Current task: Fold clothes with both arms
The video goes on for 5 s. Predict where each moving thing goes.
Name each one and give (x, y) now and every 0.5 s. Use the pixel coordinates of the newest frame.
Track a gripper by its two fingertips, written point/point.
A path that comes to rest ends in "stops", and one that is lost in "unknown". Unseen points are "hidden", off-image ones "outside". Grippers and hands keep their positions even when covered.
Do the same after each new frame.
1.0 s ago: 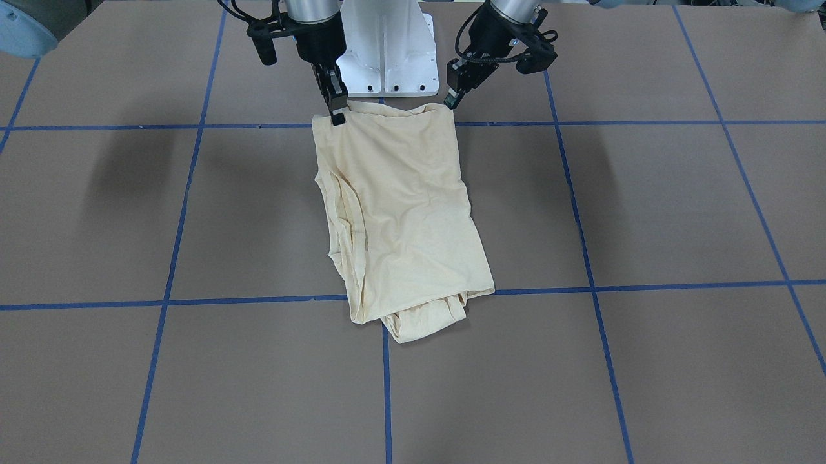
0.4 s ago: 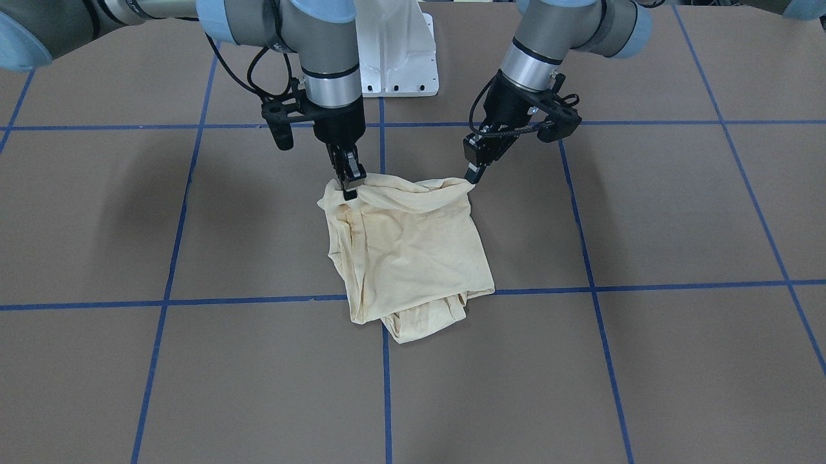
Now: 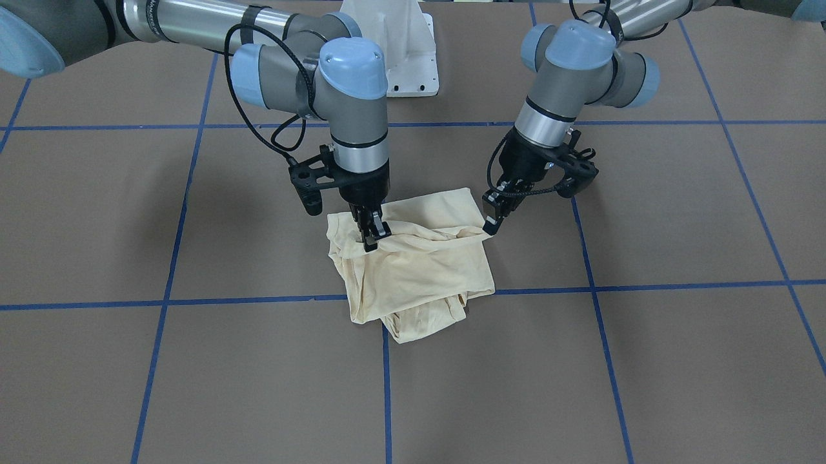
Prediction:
cream garment: (414, 263) (414, 279) (414, 294) stops
robot's left gripper: (489, 233)/(488, 233) (502, 279)/(502, 279) (524, 324)/(520, 327) (542, 338)/(534, 345) (576, 332)/(564, 334) (667, 319)/(650, 316) (787, 294)/(751, 282) outside/(789, 226) outside/(791, 208) outside/(799, 211) outside/(810, 204)
robot's right gripper: (370, 250)/(369, 249) (373, 298)/(372, 297) (368, 354)/(363, 346) (363, 406)/(336, 366) (280, 416)/(240, 381) (89, 406)/(31, 394) outside outside outside outside outside

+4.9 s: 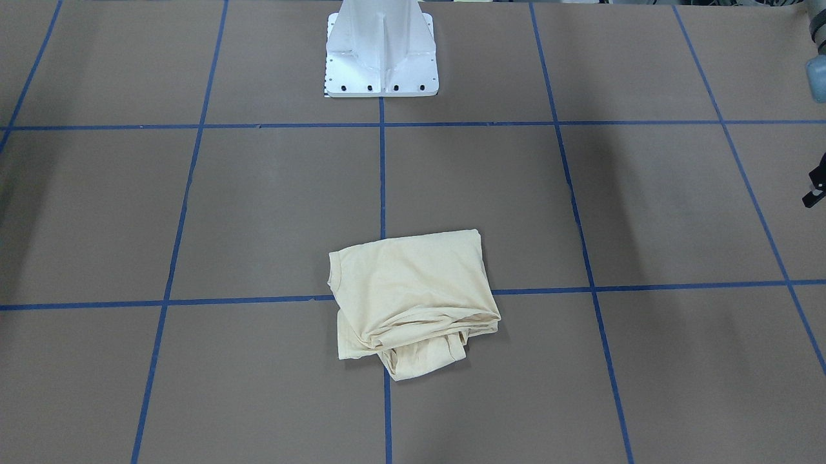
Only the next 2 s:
robot's left gripper: outside/(804, 205) outside outside outside outside

